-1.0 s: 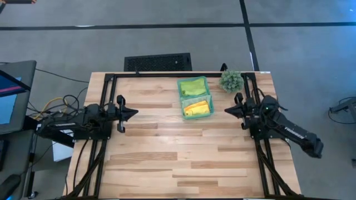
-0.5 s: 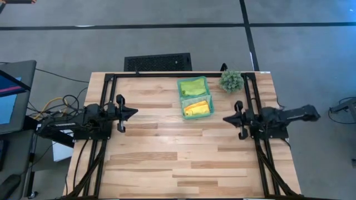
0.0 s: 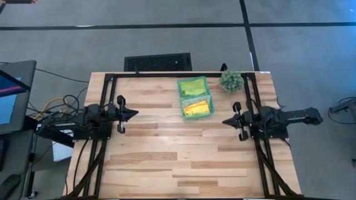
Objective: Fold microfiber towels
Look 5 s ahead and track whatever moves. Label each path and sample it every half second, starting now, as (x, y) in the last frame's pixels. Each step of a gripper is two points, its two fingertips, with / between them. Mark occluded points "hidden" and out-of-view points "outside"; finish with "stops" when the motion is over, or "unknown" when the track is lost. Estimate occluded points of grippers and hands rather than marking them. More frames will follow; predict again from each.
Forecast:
robot's right gripper: (223, 124)/(223, 124) (221, 115)/(221, 115) stops

